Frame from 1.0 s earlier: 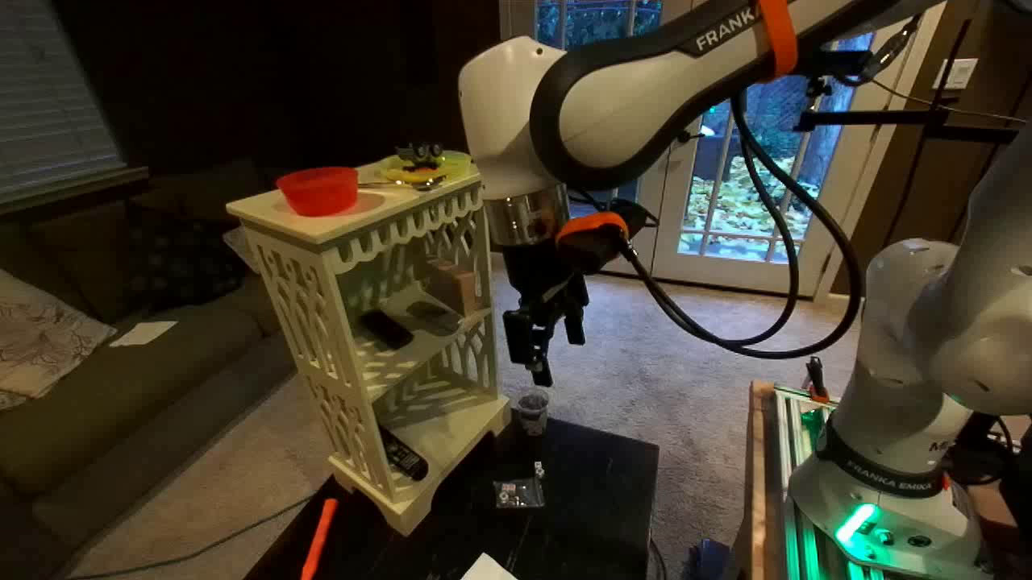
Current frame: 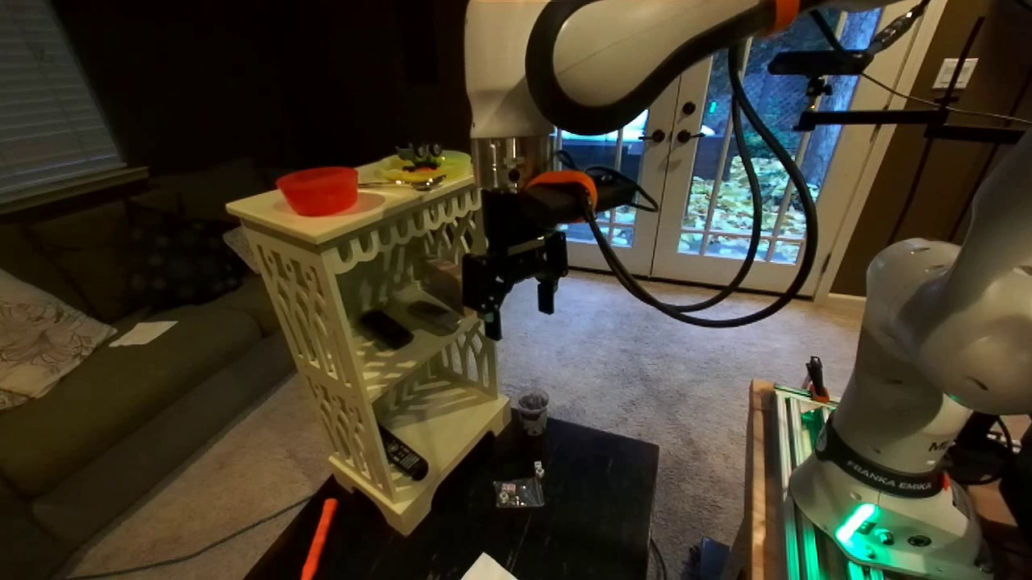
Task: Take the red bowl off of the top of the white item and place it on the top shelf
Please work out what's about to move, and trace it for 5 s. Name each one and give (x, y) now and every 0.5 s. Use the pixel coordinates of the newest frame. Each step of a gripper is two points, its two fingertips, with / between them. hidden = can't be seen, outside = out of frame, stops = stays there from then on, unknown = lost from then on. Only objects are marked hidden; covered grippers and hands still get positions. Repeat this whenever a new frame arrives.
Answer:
red bowl: (319, 190) (319, 190) (319, 190) (319, 190) (319, 190) (319, 190) (319, 190) (319, 190) (315, 187) (312, 185) (301, 171)
gripper: (544, 310)/(495, 334) (498, 248)/(425, 246) (436, 177)/(359, 150) (422, 181)/(353, 152) (374, 181)/(318, 149) (361, 189)/(312, 159) (353, 182)/(311, 151) (353, 182)/(320, 155) (350, 195)/(323, 172) (344, 193)/(331, 182) (338, 184)/(337, 183)

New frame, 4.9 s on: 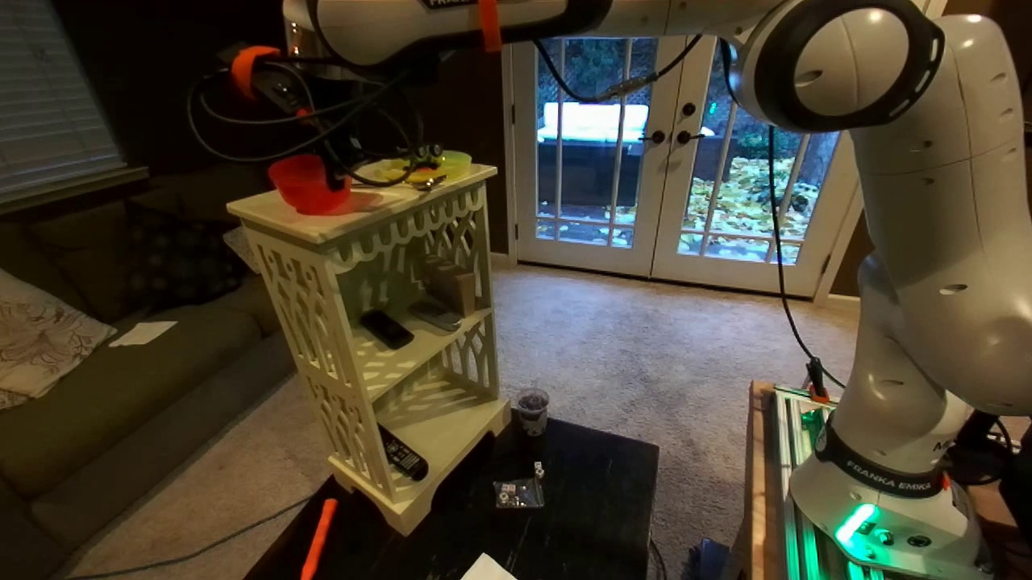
red bowl: (310, 184) (277, 136) (271, 118) (433, 220) (490, 237) (499, 283) (507, 329) (509, 362) (485, 358) (449, 338) (431, 320)
gripper: (338, 185)/(337, 184) (319, 155)/(318, 154) (323, 120)/(321, 119) (483, 206)/(481, 206) (530, 217)/(528, 217) (535, 251)/(533, 251) (553, 308)/(551, 308) (541, 364)/(540, 363) (526, 360)/(524, 359) (482, 339)/(481, 338) (456, 334)/(455, 334)

